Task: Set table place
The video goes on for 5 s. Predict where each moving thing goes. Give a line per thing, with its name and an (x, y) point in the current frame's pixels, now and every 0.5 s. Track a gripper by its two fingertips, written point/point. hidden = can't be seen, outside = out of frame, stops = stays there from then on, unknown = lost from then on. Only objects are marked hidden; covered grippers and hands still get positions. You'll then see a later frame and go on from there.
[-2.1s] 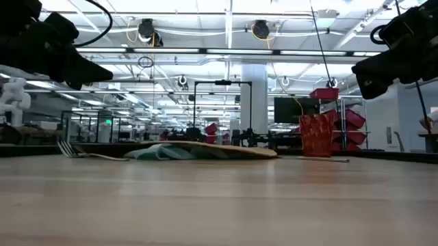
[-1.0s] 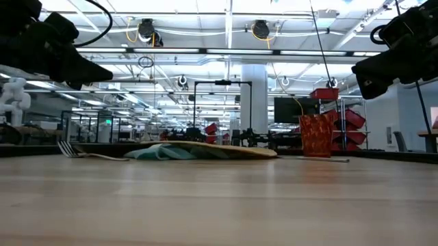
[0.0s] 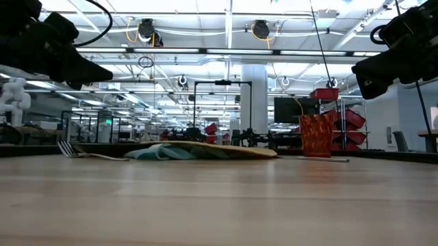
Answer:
robot's left gripper: (112, 77)/(111, 76) (112, 77)/(111, 76) (112, 77)/(111, 76) (112, 77)/(111, 76) (112, 77)/(111, 76) (112, 77)/(111, 76) (112, 77)/(111, 76) (112, 77)/(111, 76) (112, 77)/(111, 76) (114, 70)/(113, 69) (116, 51)/(116, 50)
robot's right gripper: (355, 69)/(352, 72) (355, 69)/(352, 71) (355, 69)/(352, 71) (355, 69)/(352, 72) (355, 69)/(352, 72) (355, 69)/(352, 72) (355, 69)/(352, 72) (355, 69)/(352, 72) (355, 69)/(352, 72) (354, 67)/(351, 70) (352, 52)/(349, 56)

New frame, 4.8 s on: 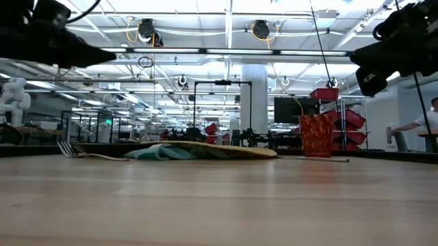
round woven tan placemat: (209, 148) (209, 148) (209, 148) (209, 148) (209, 148) (209, 148) (209, 148) (209, 148) (211, 148) (216, 148) (221, 148)
robot's left gripper: (116, 57)/(115, 56) (117, 53)/(116, 53) (118, 51)/(117, 51) (154, 3)/(156, 1) outside (146, 37)/(151, 34) (157, 105)/(164, 102) (132, 136)/(140, 134) (145, 147)/(153, 142) (158, 140)/(160, 138) (170, 132)/(170, 132)
robot's right gripper: (352, 56)/(349, 60) (343, 45)/(341, 49) (339, 43)/(337, 47) outside outside outside outside outside outside outside (299, 0)/(298, 7)

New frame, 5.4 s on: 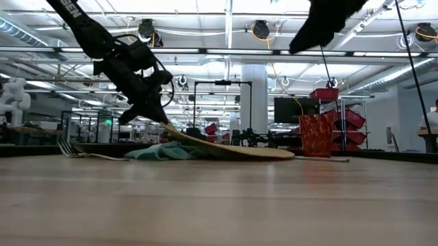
round woven tan placemat: (225, 148) (233, 149) (238, 149) (237, 149) (232, 147) (222, 143) (222, 142) (218, 134) (220, 127) (236, 113) (242, 103)
robot's left gripper: (167, 122)/(167, 122) (181, 112)/(181, 112) (186, 107)/(186, 107) (183, 109)/(183, 109) (185, 108)/(185, 108) (190, 104)/(190, 104) (192, 103)/(192, 103) (189, 88)/(189, 88) (180, 79)/(180, 79) (172, 61)/(172, 61) (140, 67)/(140, 67)
robot's right gripper: (289, 49)/(288, 54) (287, 132)/(283, 129) (270, 161)/(267, 151) (264, 153)/(259, 144) (261, 170)/(257, 161) (254, 167)/(253, 160) (255, 163)/(255, 163) (249, 151)/(249, 151) (238, 118)/(238, 118) (261, 86)/(261, 86) (297, 74)/(297, 74)

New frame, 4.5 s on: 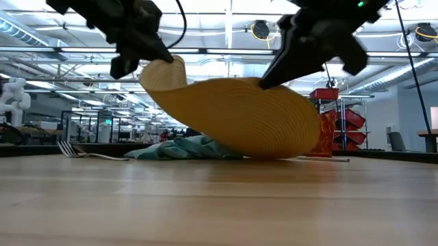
round woven tan placemat: (236, 113) (242, 103) (242, 134) (243, 165) (243, 195) stops
dark glossy plate: (115, 148) (115, 148) (115, 148) (115, 148) (115, 148) (115, 148) (115, 148) (115, 148) (115, 148) (116, 148) (127, 146)
robot's left gripper: (172, 61)/(172, 61) (140, 67)/(140, 67) (124, 63)/(124, 63) (115, 51)/(115, 46) (100, 57)/(100, 20) (129, 93)/(138, 86) (103, 105)/(112, 102) (79, 123)/(90, 122) (70, 137)/(83, 134) (76, 152)/(89, 148) (100, 147)/(107, 142)
robot's right gripper: (261, 86)/(261, 86) (297, 74)/(297, 74) (331, 41)/(331, 41) outside/(388, 1) outside (258, 40)/(251, 53) (193, 55)/(199, 66) (183, 94)/(189, 104) (151, 76)/(158, 87) (155, 86)/(163, 95) (162, 92)/(169, 100)

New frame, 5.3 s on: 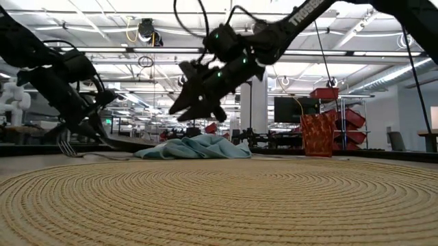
dark glossy plate: (137, 145) (147, 140) (155, 126) (162, 111) (182, 99) (201, 90) (219, 97) (236, 103) (241, 121) (256, 146) (266, 163)
robot's left gripper: (107, 143)/(107, 142) (118, 132)/(118, 132) (125, 114)/(125, 114) (135, 107)/(135, 107) (141, 105)/(141, 105) (166, 98)/(166, 98) (172, 104)/(172, 104) (195, 104)/(195, 104) (193, 112)/(193, 112) (203, 132)/(205, 127) (203, 137)/(209, 125)
robot's right gripper: (169, 115)/(176, 121) (167, 128)/(174, 135) (173, 105)/(179, 113) (193, 37)/(197, 45) (233, 28)/(236, 33) (257, 28)/(260, 34) (266, 23)/(269, 29) (266, 22)/(269, 29) stops

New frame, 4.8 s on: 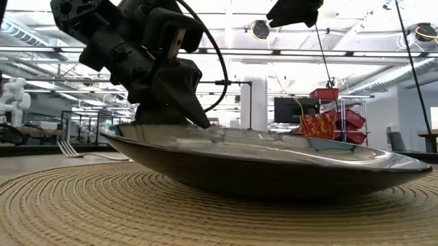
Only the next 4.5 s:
dark glossy plate: (264, 162) (269, 164) (270, 167) (269, 171) stops
teal cloth napkin: hidden hidden (197, 148) (197, 148) (197, 148) (197, 148) (196, 148) (196, 147) (192, 137) (189, 128)
robot's left gripper: (203, 136)/(208, 125) (213, 129)/(220, 113) (208, 129)/(215, 115) (165, 123)/(171, 119) (164, 126)/(170, 125) (177, 144)/(183, 143) (182, 140)/(188, 141) (190, 151)/(191, 151) (188, 100)/(188, 100) (179, 83)/(179, 83)
robot's right gripper: (266, 19)/(269, 26) (267, 21)/(270, 27) (271, 26)/(273, 32) (267, 40)/(270, 45) (239, 74)/(242, 80) (237, 73)/(239, 81) (237, 72)/(239, 80) (235, 68)/(237, 76) (236, 69)/(238, 78) (247, 91)/(246, 96)

